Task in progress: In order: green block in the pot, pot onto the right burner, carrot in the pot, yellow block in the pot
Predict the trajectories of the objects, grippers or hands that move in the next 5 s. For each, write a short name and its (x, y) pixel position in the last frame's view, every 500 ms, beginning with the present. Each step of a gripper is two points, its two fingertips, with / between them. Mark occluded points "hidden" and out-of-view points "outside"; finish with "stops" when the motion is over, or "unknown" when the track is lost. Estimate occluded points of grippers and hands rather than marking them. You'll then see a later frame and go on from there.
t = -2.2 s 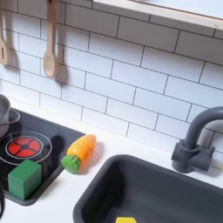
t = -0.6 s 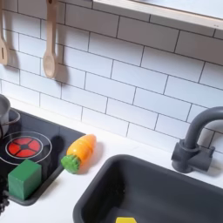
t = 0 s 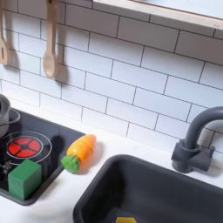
green block: (25, 179) (25, 179) (25, 179) (25, 179) (25, 179) (25, 179) (25, 179) (26, 181) (28, 178) (26, 162) (15, 134)
gripper: outside outside/(5, 170) outside/(19, 165) (3, 157)/(34, 168) (12, 153)/(42, 162) (12, 158)/(41, 168) (14, 173)/(42, 183) (25, 177)/(47, 185) (29, 179)/(43, 184) (30, 159)/(45, 163) (13, 125)/(30, 128)

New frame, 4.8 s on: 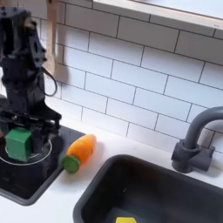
green block: (19, 144) (8, 119) (1, 101) (0, 95) hidden hidden hidden hidden hidden hidden hidden
silver pot: (1, 117) (1, 117) (1, 117) (1, 117) (1, 117) (1, 117) (1, 117) (1, 117) (2, 120) (3, 128) (5, 133)
gripper: (23, 140)/(38, 144) (3, 106)/(19, 109) outside/(11, 97) outside/(5, 93) outside outside outside outside outside outside (8, 135)/(8, 135)

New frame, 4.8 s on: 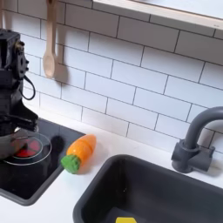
silver pot: (4, 133) (7, 133) (9, 134) stops
gripper: (5, 131)/(5, 131) (12, 137)/(12, 137) (13, 125)/(13, 125) (25, 117)/(29, 118) (33, 123)/(59, 129) (48, 131)/(78, 138) (57, 133)/(86, 140) (62, 133)/(88, 140) (68, 137)/(94, 144) (67, 142)/(92, 150) (70, 147)/(88, 152)

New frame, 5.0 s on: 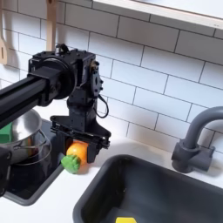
silver pot: (10, 134) (10, 134) (10, 134) (10, 134) (10, 134) (10, 134) (10, 134) (10, 134) (10, 134) (14, 138) (19, 144)
toy carrot: (78, 153) (75, 147) (63, 134) (50, 124) (37, 115) (24, 114) (11, 119) (8, 126) (4, 132) (11, 139) (24, 146)
gripper: (70, 147)/(88, 152) (69, 145)/(87, 150) (58, 127)/(77, 132) (38, 109)/(59, 113) (25, 103)/(46, 105) (11, 106)/(33, 107) (0, 114)/(23, 115) outside/(23, 125) outside/(14, 134) (9, 140)/(10, 140) (24, 150)/(24, 150)

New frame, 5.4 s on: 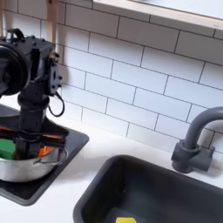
green block: (5, 151) (7, 152) (10, 153) (10, 153) (10, 153) (10, 153) (10, 153) hidden (10, 153) stops
silver pot: (24, 149) (26, 151) (28, 153) stops
gripper: (30, 155)/(30, 155) (32, 153)/(32, 153) (34, 141)/(34, 141) (64, 142)/(64, 142) (94, 168)/(94, 168) (110, 183)/(110, 183) (112, 193)/(121, 196) (106, 202)/(136, 214) (106, 216)/outside (104, 221)/outside (109, 221)/outside

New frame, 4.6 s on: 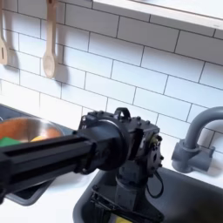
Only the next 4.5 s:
yellow block: (126, 221) (127, 221) (129, 219) (132, 217) (135, 210) (124, 188) (102, 162) (73, 132) (50, 118) (38, 119)
gripper: (105, 221)/outside (111, 220)/outside (116, 221)/outside (119, 215)/outside (124, 195)/(147, 205) (116, 176)/(141, 184) (92, 150)/(118, 156) (62, 119)/(88, 124) (40, 108)/(64, 112) (29, 109)/(51, 113)

